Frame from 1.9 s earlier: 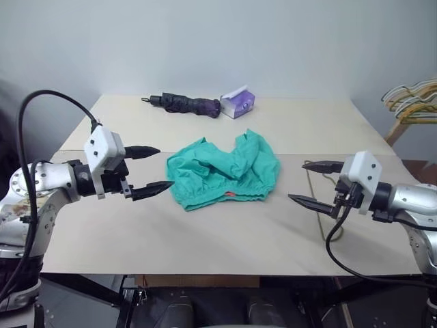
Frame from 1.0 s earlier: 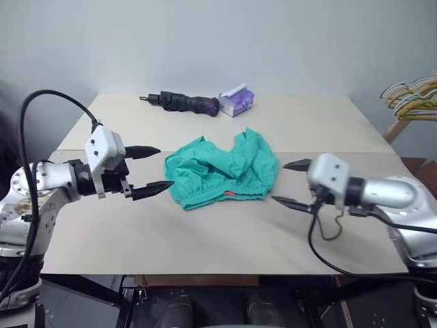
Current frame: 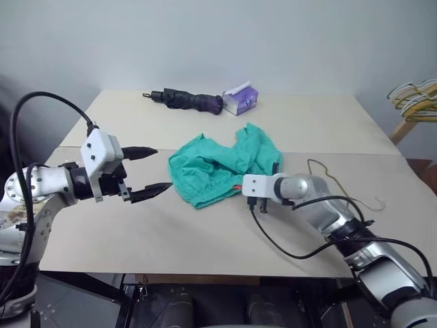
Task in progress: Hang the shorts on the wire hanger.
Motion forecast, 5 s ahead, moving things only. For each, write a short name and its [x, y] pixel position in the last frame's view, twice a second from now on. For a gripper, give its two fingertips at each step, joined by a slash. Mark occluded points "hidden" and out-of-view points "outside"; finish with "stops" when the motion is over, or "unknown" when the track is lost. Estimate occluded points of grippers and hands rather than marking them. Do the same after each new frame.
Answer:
teal shorts: [224, 166] [238, 172] [242, 171] [242, 171] [248, 175] [254, 178] [258, 182] [254, 182] [248, 184] [248, 184] [234, 172]
olive green wire hanger: [334, 199] [329, 197] [334, 197] [334, 197] [332, 196] [331, 195] [330, 195] [325, 193] [319, 190] [314, 189] [307, 185]
left gripper: [158, 151]/[173, 183] [168, 151]/[182, 184] [168, 153]/[182, 185] [167, 157]/[180, 189] [167, 165]/[177, 195] [167, 172]/[173, 201] [188, 159]/[193, 185] [206, 164]/[204, 191] [198, 171]/[196, 189] [208, 180]/[207, 187] [165, 169]/[164, 172]
right gripper: [256, 184]/[254, 189] [290, 170]/[290, 179] [249, 196]/[241, 215] [236, 208]/[233, 215] [257, 208]/[256, 214] [279, 207]/[278, 213] [288, 210]/[287, 217] [283, 204]/[281, 211] [281, 204]/[280, 212] [280, 203]/[278, 210] [275, 185]/[274, 191]

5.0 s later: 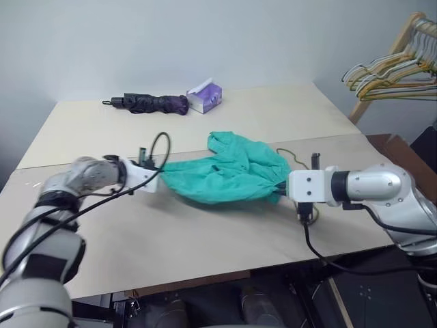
teal shorts: [234, 172] [229, 190] [227, 151] [237, 56] [232, 105] [223, 148] [216, 175] [211, 199] [209, 201] [199, 206] [191, 210]
olive green wire hanger: [307, 185] [318, 188] [328, 190] [336, 190] [326, 186] [321, 185] [324, 187] [326, 189] [322, 187] [309, 182] [298, 179]
left gripper: [165, 169]/[164, 172] [128, 208]/[126, 214] [148, 126]/[147, 131] outside [167, 105]/[165, 111] [161, 162]/[157, 171] [151, 219]/[147, 228] [139, 258]/[132, 277] [167, 186]/[166, 220] [193, 153]/[197, 191] [197, 152]/[202, 189]
right gripper: [275, 185]/[274, 191] [283, 212]/[282, 219] [284, 123]/[284, 129] [297, 28]/[298, 34] [299, 87]/[300, 93] [285, 147]/[286, 154] [280, 183]/[281, 192] [276, 213]/[279, 231] [323, 201]/[308, 222] [337, 194]/[316, 210] [320, 190]/[303, 202]

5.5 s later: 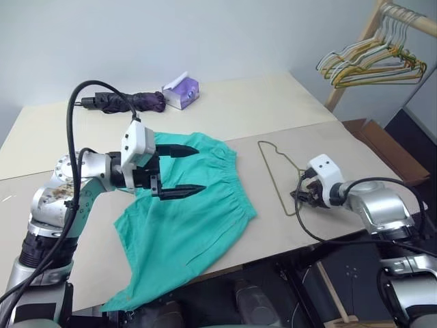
teal shorts: [183, 215] [186, 215] [184, 216] [177, 219] [170, 224] [167, 225] [167, 225] [175, 221] [182, 218] [186, 216] [191, 213]
olive green wire hanger: [287, 176] [287, 179] [308, 136] [295, 120] [274, 114] [263, 113] [254, 126] [247, 152] [246, 156] [271, 156] [296, 174]
left gripper: [200, 152]/[207, 187] [202, 147]/[210, 184] [214, 113]/[228, 144] [221, 120]/[231, 141] [225, 139]/[229, 151] [224, 149]/[225, 153] [212, 155]/[213, 159] [203, 165]/[204, 169] [204, 167]/[206, 172] [196, 145]/[199, 165] [189, 144]/[193, 172]
right gripper: [302, 186]/[290, 193] [300, 193]/[298, 199] [329, 158]/[327, 164] [325, 132]/[322, 140] [311, 111]/[309, 121] [304, 104]/[299, 121] [297, 115]/[280, 156] [285, 152]/[279, 184] [275, 169]/[272, 178] [293, 184]/[291, 189] [305, 210]/[303, 213]

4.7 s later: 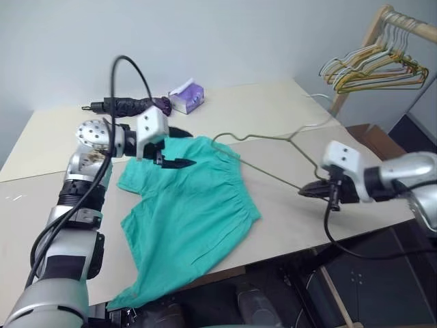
teal shorts: [187, 215] [193, 212] [202, 207] [209, 203] [211, 203] stops
olive green wire hanger: [281, 156] [306, 185] [302, 187] [314, 190] [321, 196] [323, 198] [324, 196] [326, 196] [321, 195] [315, 194] [319, 191]
left gripper: [193, 136]/[197, 163] [186, 149]/[191, 179] [188, 152]/[192, 183] [183, 154]/[189, 185] [182, 156]/[187, 187] [183, 157]/[187, 189] [182, 157]/[186, 189] [181, 157]/[185, 190] [181, 158]/[185, 191] [180, 159]/[184, 192] [180, 161]/[184, 195]
right gripper: [300, 189]/[298, 193] [308, 223]/[307, 226] [302, 220]/[300, 224] [311, 223]/[310, 226] [318, 230]/[317, 233] [319, 232]/[318, 235] [320, 230]/[318, 232] [323, 231]/[321, 233] [321, 232]/[320, 235] [320, 234]/[318, 237] [322, 229]/[321, 233]

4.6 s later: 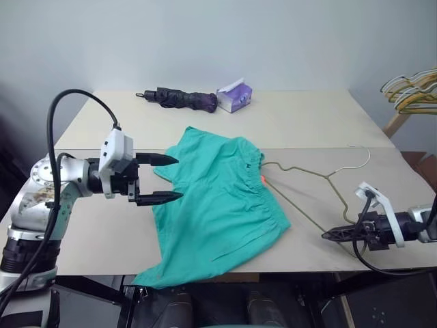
teal shorts: [213, 203] [213, 203] [214, 203] [213, 203] [214, 203] [215, 202] [217, 202] [218, 202] [210, 203] [202, 205] [192, 211]
olive green wire hanger: [318, 193] [319, 190] [321, 187] [315, 187] [301, 187] [296, 182] [295, 177] [279, 169] [260, 163] [241, 157] [229, 157]
left gripper: [180, 161]/[184, 195] [180, 161]/[184, 195] [180, 161]/[185, 195] [180, 162]/[185, 196] [179, 163]/[184, 197] [177, 162]/[183, 196] [177, 160]/[183, 194] [176, 160]/[184, 194] [176, 134]/[182, 169] [175, 108]/[180, 144] [182, 133]/[181, 157]
right gripper: [322, 234]/[321, 237] [322, 228]/[320, 232] [321, 223]/[320, 227] [317, 223]/[316, 226] [308, 224]/[307, 227] [307, 217]/[306, 220] [309, 211]/[309, 215] [294, 201]/[294, 204] [282, 191]/[281, 194] [269, 181]/[268, 184] [263, 181]/[261, 184]

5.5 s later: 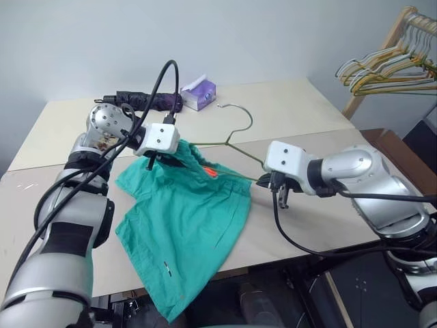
teal shorts: [183, 219] [183, 219] [181, 219] [180, 219] [180, 220] [182, 220] [187, 219] [192, 219] [191, 217] [196, 213] [210, 211]
olive green wire hanger: [221, 154] [219, 146] [211, 139] [205, 136] [204, 137] [202, 140] [196, 152] [191, 163] [185, 168] [188, 162] [200, 158]
left gripper: [184, 163]/[186, 167] [183, 161]/[185, 165] [178, 162]/[179, 165] [173, 163]/[174, 167] [172, 165]/[173, 168] [170, 167]/[172, 169] [162, 169]/[163, 172] [153, 172]/[154, 175] [147, 176]/[148, 180] [153, 179]/[154, 182] [167, 176]/[167, 180]
right gripper: [257, 180]/[256, 184] [268, 162]/[262, 179] [279, 167]/[266, 182] [269, 177]/[251, 187] [239, 182]/[229, 186] [237, 181]/[235, 184] [244, 180]/[242, 183] [250, 179]/[248, 182] [260, 174]/[256, 179] [270, 152]/[262, 166] [270, 131]/[257, 159]

